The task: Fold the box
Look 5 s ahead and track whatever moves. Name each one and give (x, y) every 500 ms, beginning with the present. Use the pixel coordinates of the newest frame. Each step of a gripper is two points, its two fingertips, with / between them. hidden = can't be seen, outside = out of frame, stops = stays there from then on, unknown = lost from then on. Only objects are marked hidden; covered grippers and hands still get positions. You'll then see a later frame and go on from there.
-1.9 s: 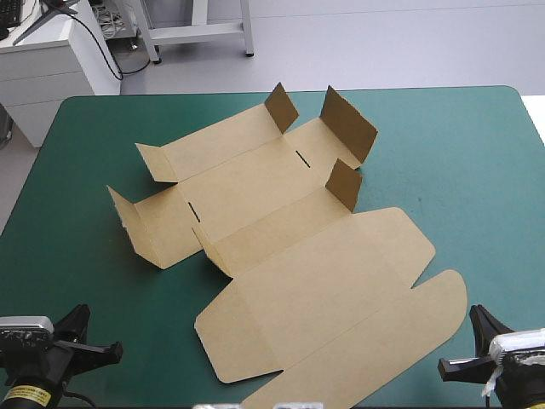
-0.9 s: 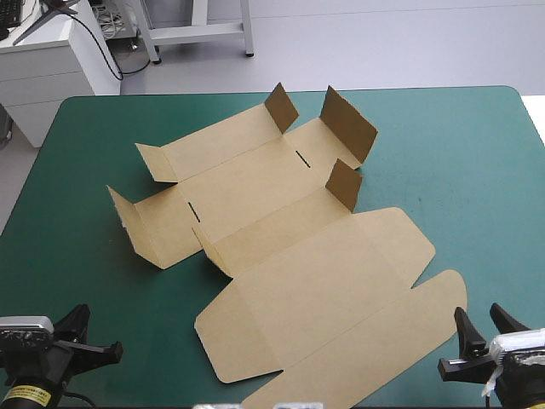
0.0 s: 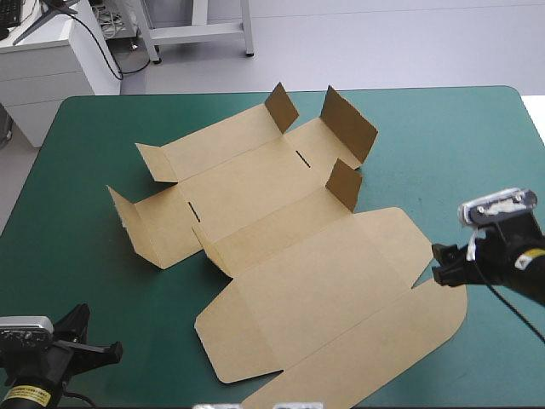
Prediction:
brown cardboard box: (295, 245) (295, 245) (295, 245) (295, 245) (298, 245) (302, 244) (294, 248) (278, 256) stops
left gripper: (80, 306)/(86, 306) (80, 306)/(86, 306) (80, 306)/(86, 306) (80, 306)/(86, 306) (80, 306)/(86, 306) (80, 306)/(86, 306) (80, 306)/(86, 306) (80, 306)/(86, 306) (79, 306)/(86, 306) (78, 306)/(87, 305) (58, 304)/(110, 299)
right gripper: (435, 247)/(479, 238) (393, 191)/(416, 181) (356, 178)/(361, 161) (344, 184)/(349, 166) (343, 186)/(348, 175) (342, 186)/(347, 180) (309, 175)/(311, 169) (282, 179)/(282, 174) (291, 163)/(295, 154) (305, 144)/(314, 129) (337, 162)/(349, 145)

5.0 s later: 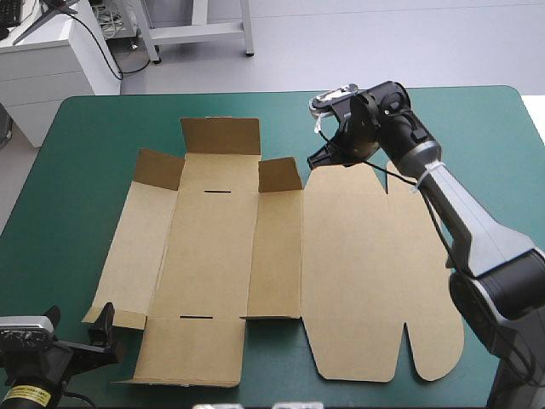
brown cardboard box: (276, 259) (276, 259) (276, 259) (276, 259) (277, 259) (280, 259) (283, 259) (287, 259) (282, 258) (271, 255) (257, 265)
left gripper: (55, 308)/(110, 303) (87, 263)/(117, 255) (113, 239)/(129, 220) (103, 253)/(130, 236) (99, 266)/(134, 250) (111, 278)/(149, 262) (124, 289)/(163, 274) (135, 286)/(156, 280) (134, 277)/(143, 276) (121, 231)/(127, 232) (168, 172)/(170, 176)
right gripper: (333, 157)/(344, 139) (386, 220)/(400, 211) (430, 279)/(446, 275) (436, 297)/(448, 294) (442, 311)/(449, 309) (443, 312)/(449, 309) (444, 313)/(450, 309) (443, 313)/(449, 309) (441, 321)/(446, 318) (442, 323)/(448, 320) (452, 323)/(458, 320)

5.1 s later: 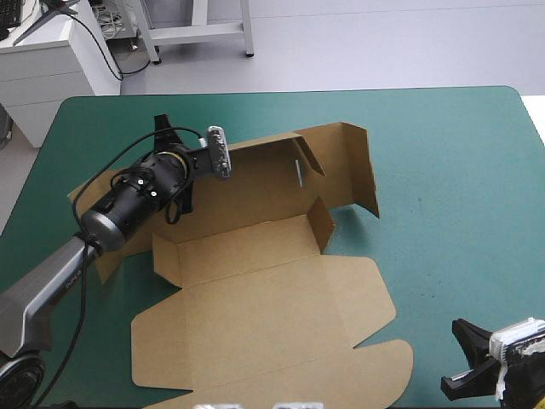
brown cardboard box: (254, 268) (273, 280) (282, 286) (285, 289) (287, 291) (289, 292) (290, 292) (290, 292) (286, 292) stops
left gripper: (181, 159)/(182, 164) (217, 172)/(217, 177) (226, 192)/(226, 197) (230, 204)/(230, 209) (232, 206)/(232, 211) stops
right gripper: (454, 323)/(460, 320) (454, 323)/(460, 320) (454, 323)/(460, 320) (446, 303)/(452, 300) (424, 251)/(430, 246) (403, 198)/(409, 193) (406, 168)/(410, 163) (405, 172)/(410, 168) (407, 202)/(410, 197) (391, 243)/(393, 237) (370, 256)/(371, 250)

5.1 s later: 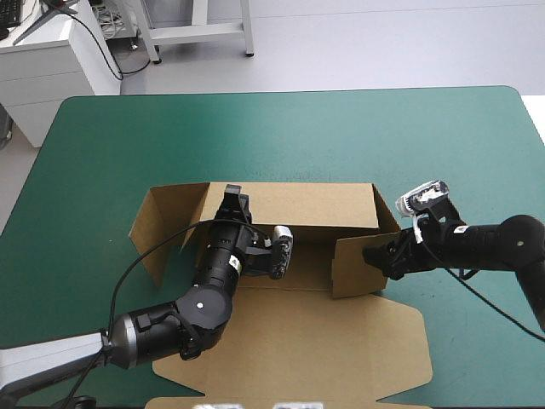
brown cardboard box: (284, 292) (283, 292) (277, 290) (279, 288) (289, 281) (295, 275) (295, 275) (295, 275) (298, 276) (305, 278) (307, 285)
left gripper: (235, 209)/(235, 214) (235, 209)/(235, 214) (236, 204)/(235, 215) (264, 186)/(251, 237) (273, 208)/(260, 261) (259, 248)/(253, 291) (183, 186)/(191, 206) (111, 159)/(116, 150) (96, 187)/(97, 172) (98, 196)/(100, 180) (99, 195)/(100, 178)
right gripper: (364, 256)/(364, 251) (354, 257)/(371, 251) (355, 243)/(370, 238) (353, 235)/(364, 232) (355, 219)/(365, 215) (366, 210)/(375, 207) (366, 210)/(375, 207) (365, 210)/(374, 207) (371, 209)/(379, 207) (385, 207)/(394, 206) (382, 219)/(392, 217)

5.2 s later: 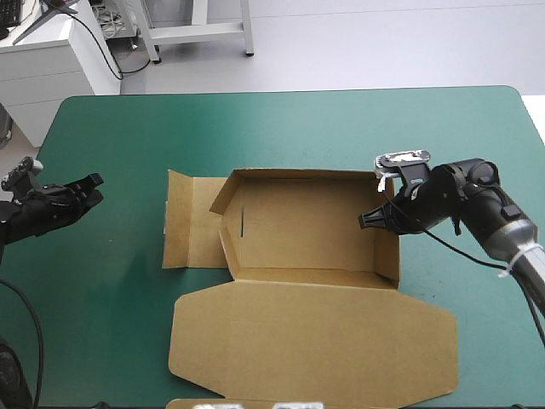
brown cardboard box: (308, 287) (309, 285) (313, 285) (313, 285) (313, 285) (313, 285) (313, 285) (314, 283) (320, 276) (318, 266) (304, 250)
left gripper: (100, 195)/(100, 177) (99, 195)/(99, 177) (99, 195)/(99, 177) (101, 196)/(100, 178) (101, 196)/(100, 178) (100, 196)/(100, 177) (100, 195)/(100, 177) (101, 194)/(100, 176) (102, 194)/(101, 177) (104, 198)/(103, 182) (105, 206)/(104, 192)
right gripper: (381, 223)/(391, 222) (367, 207)/(381, 204) (353, 183)/(378, 176) (364, 171)/(389, 162) (369, 177)/(395, 166) (356, 194)/(389, 184) (349, 211)/(389, 201) (353, 217)/(391, 209) (367, 198)/(386, 193) (381, 180)/(389, 177) (394, 164)/(403, 161)

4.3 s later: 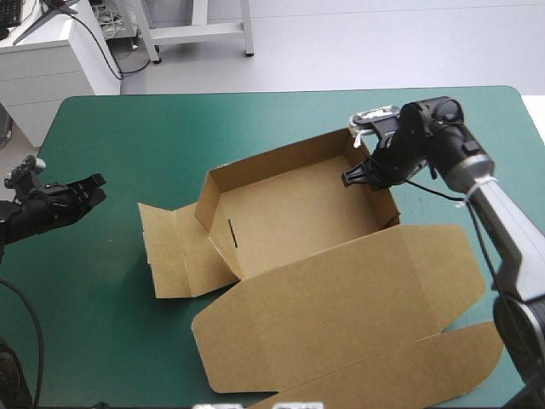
brown cardboard box: (324, 272) (310, 256) (299, 242) (306, 233) (312, 229) (320, 227) (313, 226) (302, 226) stops
left gripper: (103, 194)/(102, 178) (104, 203)/(104, 188) (114, 207)/(113, 194) (163, 191)/(162, 183) (179, 169)/(178, 163) (198, 172)/(197, 166) (209, 172)/(209, 166) (220, 172)/(219, 165) (221, 170)/(224, 164) (209, 167)/(222, 164) (197, 164)/(220, 164)
right gripper: (376, 187)/(383, 183) (389, 170)/(397, 167) (397, 155)/(407, 152) (386, 145)/(395, 143) (388, 141)/(396, 138) (390, 138)/(398, 135) (381, 137)/(389, 134) (369, 137)/(378, 134) (362, 136)/(371, 134) stops

